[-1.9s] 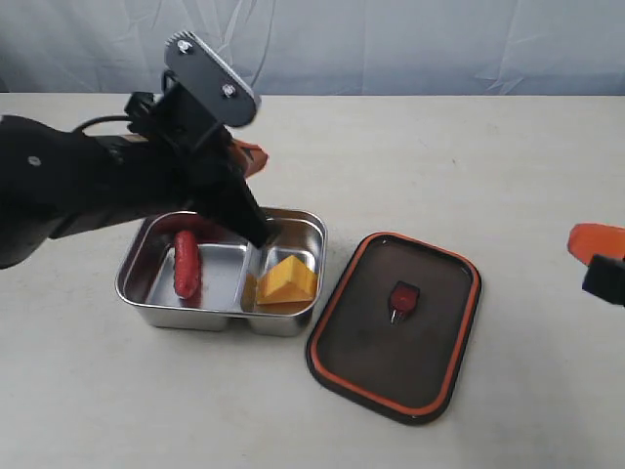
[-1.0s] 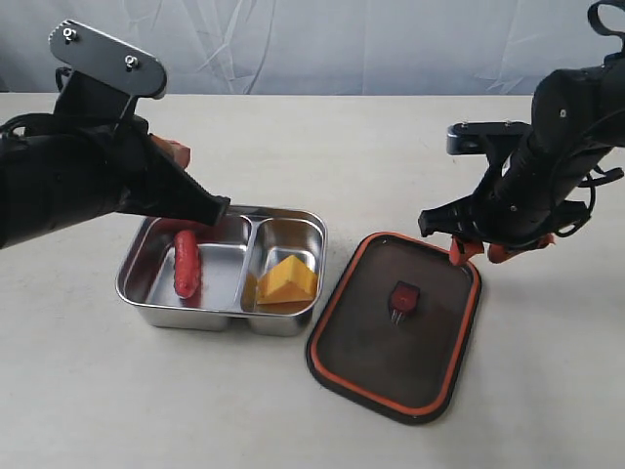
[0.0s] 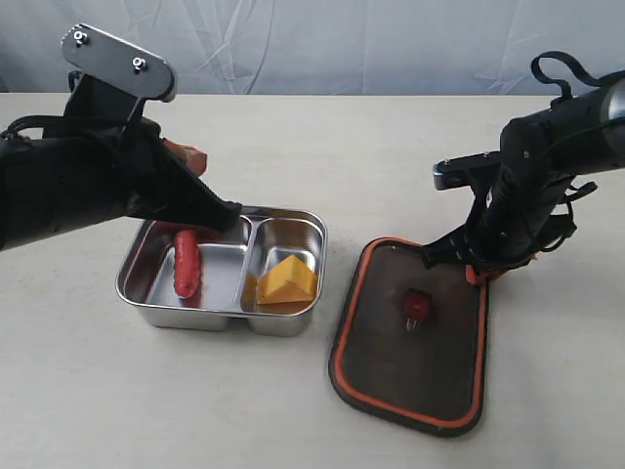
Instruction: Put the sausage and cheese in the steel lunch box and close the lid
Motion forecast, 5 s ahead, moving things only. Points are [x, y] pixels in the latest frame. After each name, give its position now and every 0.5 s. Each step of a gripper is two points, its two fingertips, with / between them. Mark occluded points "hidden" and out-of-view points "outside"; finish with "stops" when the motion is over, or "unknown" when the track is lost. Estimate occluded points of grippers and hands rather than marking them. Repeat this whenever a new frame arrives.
dark translucent lid with orange seal: [410, 334] [437, 256] [433, 230] [408, 246] [391, 253] [376, 249] [359, 235] [340, 207] [294, 161] [240, 133] [217, 162]
robot's left gripper: [205, 161]/[205, 161] [294, 189]/[320, 190] [281, 213]/[298, 208] [279, 230]/[308, 219] [296, 224]/[321, 210] [307, 225]/[333, 211] [325, 235]/[334, 234] [318, 218]/[327, 220] [240, 129]/[251, 138] [188, 126]/[194, 143] [177, 142]/[179, 161]
robot's right gripper: [476, 283]/[487, 281] [517, 180]/[530, 175] [502, 145]/[516, 141] [465, 157]/[479, 152] [452, 159]/[465, 154] [440, 154]/[453, 148] [437, 153]/[451, 147] [427, 147]/[476, 127] [551, 82]/[621, 58] [598, 91]/outside [599, 93]/outside

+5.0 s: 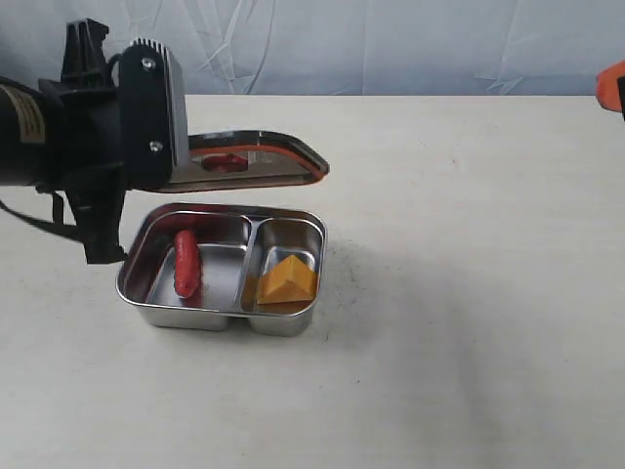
dark translucent lid with orange seal: [217, 162] [215, 183] [220, 208] [228, 222] [228, 228] [227, 239] [228, 250] [230, 260] [231, 267] stops
robot's left gripper: [177, 142]/[179, 161] [168, 165]/[170, 183] [197, 198]/[198, 214] [206, 203]/[206, 220] [206, 217]/[207, 233] [206, 237]/[206, 253] [217, 258]/[219, 302] [228, 288]/[228, 332] [227, 291]/[225, 335] [226, 292]/[224, 335] [212, 271]/[212, 328]
robot's right gripper: [599, 93]/outside [599, 93]/outside [599, 93]/outside [600, 97]/outside [604, 112]/outside [605, 114]/outside [605, 116]/outside [523, 173]/[586, 165] [458, 256]/[510, 267] [457, 262]/[508, 275] [457, 262]/[508, 274]

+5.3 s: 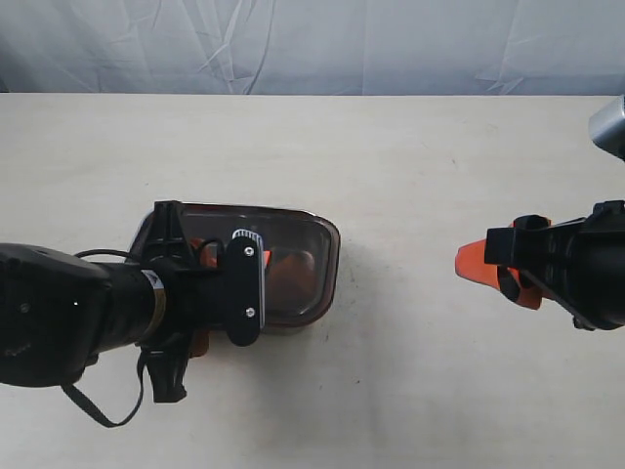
robot's left gripper: [209, 271]/[210, 328] [204, 272]/[207, 331] [195, 268]/[202, 326] [201, 267]/[209, 326] [199, 272]/[208, 331] [191, 272]/[199, 331] [179, 264]/[191, 323] [181, 267]/[193, 327] [175, 276]/[186, 337] [137, 241]/[139, 246] [101, 237]/[102, 238]
robot's right gripper: [457, 262]/[508, 274] [457, 262]/[508, 274] [457, 262]/[508, 274] [457, 260]/[508, 273] [457, 260]/[508, 272] [457, 260]/[508, 272] [457, 260]/[508, 272] [457, 256]/[508, 269] [457, 256]/[508, 269] [477, 270]/[477, 270] [417, 323]/[417, 323]

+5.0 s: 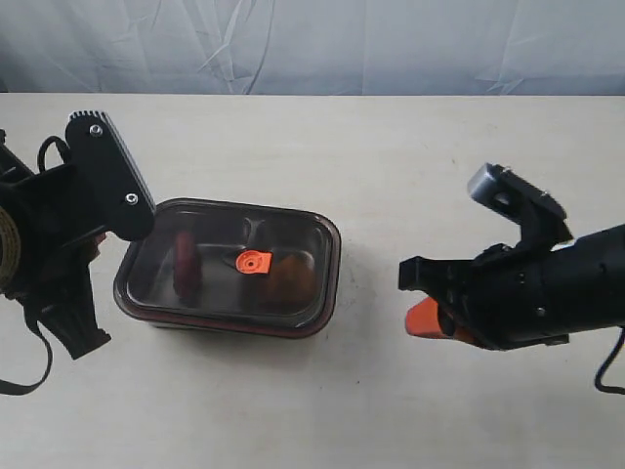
dark translucent lid with orange seal: [228, 267] [228, 267] [227, 262] [219, 254] stops
robot's left gripper: [97, 238]/[98, 238] [75, 237]/[76, 238] [59, 240]/[60, 241] [59, 238]/[59, 239] [57, 236]/[58, 237] [50, 237]/[51, 238] [11, 225]/[11, 226] [12, 241]/[12, 241] stops
robot's right gripper: [410, 323]/[410, 323] [330, 355]/[330, 355] [323, 338]/[323, 338] [313, 319]/[313, 319] [312, 311]/[312, 311] [315, 312]/[315, 312] [349, 285]/[349, 285] [348, 278]/[348, 278] [334, 264]/[334, 264] stops

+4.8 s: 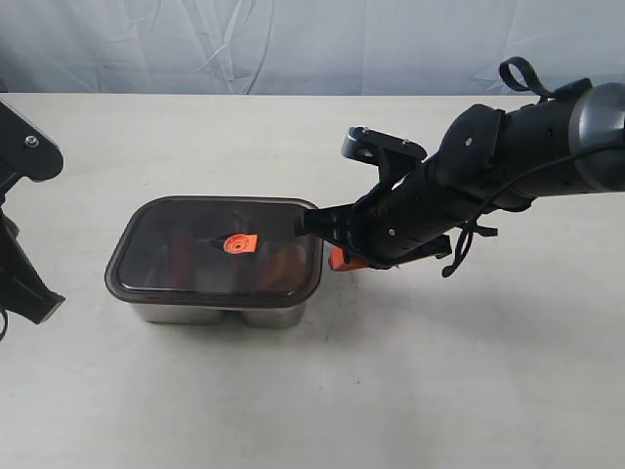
robot's left gripper: [12, 241]/[12, 241] [12, 241]/[12, 241] [12, 242]/[13, 242] [12, 242]/[13, 242] [12, 242]/[13, 242] [13, 241]/[14, 242] [23, 236]/[24, 237] [127, 243]/[127, 243] [148, 255]/[148, 255] [137, 240]/[137, 240] [150, 250]/[150, 250]
robot's right gripper: [336, 261]/[336, 261] [335, 264]/[335, 264] [332, 263]/[332, 263] [328, 261]/[328, 261] [325, 259]/[325, 259] [326, 256]/[326, 256] [346, 236]/[346, 236] [344, 174]/[344, 174] [301, 203]/[301, 203] [289, 224]/[289, 224] [292, 237]/[292, 237]

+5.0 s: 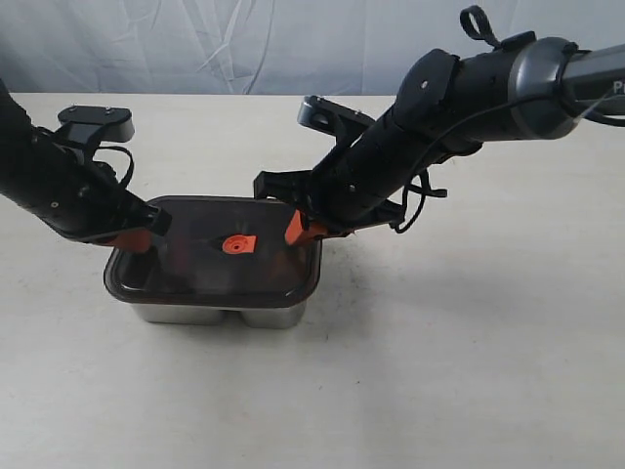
robot's left gripper: [150, 250]/[150, 250] [149, 258]/[150, 258] [146, 269]/[147, 269] [122, 172]/[123, 172] outside outside outside outside outside outside outside
robot's right gripper: [292, 238]/[292, 238] [285, 246]/[285, 246] [290, 256]/[290, 256] [307, 199]/[307, 199] [431, 121]/[431, 121] [487, 260]/[487, 260] outside outside outside stops

